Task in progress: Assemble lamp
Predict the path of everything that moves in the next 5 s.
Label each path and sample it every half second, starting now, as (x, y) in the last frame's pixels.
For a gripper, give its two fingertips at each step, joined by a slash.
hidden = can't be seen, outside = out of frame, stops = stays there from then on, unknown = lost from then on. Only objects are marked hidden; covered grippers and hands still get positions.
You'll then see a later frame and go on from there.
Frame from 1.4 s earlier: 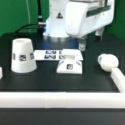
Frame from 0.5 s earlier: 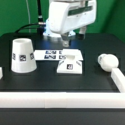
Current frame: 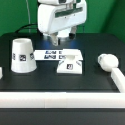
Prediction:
white lamp base: (70, 63) (70, 63) (70, 63) (70, 63) (70, 63) (70, 63) (70, 63) (70, 63) (79, 70) (92, 79) (97, 82)
gripper: (58, 44)/(70, 39) (54, 45)/(72, 42) (56, 44)/(77, 43) (60, 44)/(81, 45) (61, 46)/(82, 47) (60, 54)/(81, 54) (62, 55)/(79, 55) (62, 55)/(78, 55) (67, 58)/(84, 58) (81, 70)/(100, 69) (92, 76)/(113, 75)

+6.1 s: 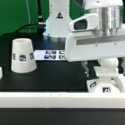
gripper: (92, 76)/(119, 73) (86, 61)/(110, 60) (89, 59)/(113, 58) (101, 56)/(124, 54) (102, 57)/(124, 55) (100, 56)/(122, 55) (98, 57)/(119, 57) (98, 61)/(118, 61) (98, 65)/(118, 65) (98, 66)/(115, 66) (97, 65)/(114, 64)

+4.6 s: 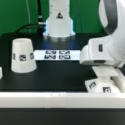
white lamp bulb: hidden hidden hidden (103, 44) (105, 40) (108, 36) (108, 37) (108, 42) (109, 47) (109, 51) (109, 52)
gripper: (98, 66)/(114, 67) (97, 63)/(114, 61) (95, 47)/(113, 44) (95, 50)/(114, 47) (97, 36)/(118, 32) (97, 37)/(119, 34) (98, 34)/(121, 33) (100, 40)/(122, 39) (102, 46)/(123, 44) (101, 50)/(122, 48) (101, 51)/(122, 49)

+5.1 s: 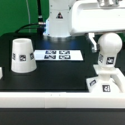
white lamp bulb: (109, 52) (107, 52) (106, 52) (106, 52) (106, 52) (106, 52) (106, 52) (106, 52) (107, 52) (109, 53) (108, 54)
gripper: (100, 51)/(123, 49) (98, 46)/(123, 44) (95, 35)/(121, 34) (95, 38)/(120, 35) (95, 45)/(120, 41) (95, 52)/(118, 48) (96, 51)/(117, 48) (95, 50)/(118, 49) (95, 49)/(117, 51) (100, 49)/(117, 53) (102, 48)/(118, 54)

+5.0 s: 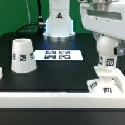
gripper: (102, 48)/(118, 54) (96, 48)/(121, 52) (94, 50)/(122, 50) (99, 51)/(124, 48) (101, 53)/(120, 47) (106, 54)/(114, 46) (113, 53)/(111, 45) (116, 54)/(105, 45) (114, 53)/(105, 46) (110, 53)/(110, 47) (105, 52)/(115, 47)

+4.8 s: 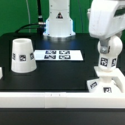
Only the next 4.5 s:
gripper: (106, 52)/(113, 47) (102, 51)/(117, 48) (100, 50)/(120, 49) (98, 50)/(121, 51) (99, 49)/(121, 52) (101, 48)/(120, 53) (98, 49)/(124, 52) (96, 50)/(124, 50) (97, 52)/(124, 49) (100, 54)/(118, 48)

